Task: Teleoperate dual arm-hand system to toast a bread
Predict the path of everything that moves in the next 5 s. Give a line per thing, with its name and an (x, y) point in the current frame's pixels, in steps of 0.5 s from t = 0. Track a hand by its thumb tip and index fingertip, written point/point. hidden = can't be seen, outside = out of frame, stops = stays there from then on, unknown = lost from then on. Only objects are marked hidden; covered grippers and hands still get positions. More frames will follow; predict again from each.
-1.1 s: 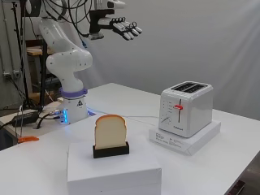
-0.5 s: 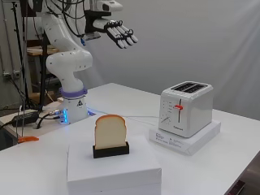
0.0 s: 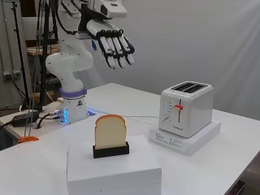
slice of bread: (110, 134) (110, 134) (110, 134) (108, 133) (140, 107) (188, 68) (198, 68) (197, 77) (194, 88) (194, 90) (195, 91)
white and black robot hand: (133, 51)/(132, 63) (121, 87)/(120, 110) (114, 106)/(114, 123) (109, 119)/(111, 124) (139, 97)/(147, 99) (186, 59)/(201, 62) (195, 59)/(211, 62) (195, 69)/(209, 71) (196, 79)/(208, 82) (200, 74)/(215, 78) (206, 64)/(225, 71)

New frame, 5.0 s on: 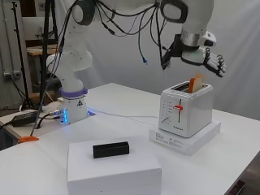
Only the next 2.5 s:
slice of bread: (195, 91) (196, 91) (196, 91) (196, 91) (196, 91) (195, 97)
red toaster lever: (178, 107) (178, 107) hidden hidden (178, 108) (178, 116)
white and black robot hand: (206, 64)/(225, 71) (192, 83)/(205, 92) (184, 109)/(199, 124) (176, 110)/(188, 128) (171, 112)/(181, 126) (168, 121)/(176, 134)

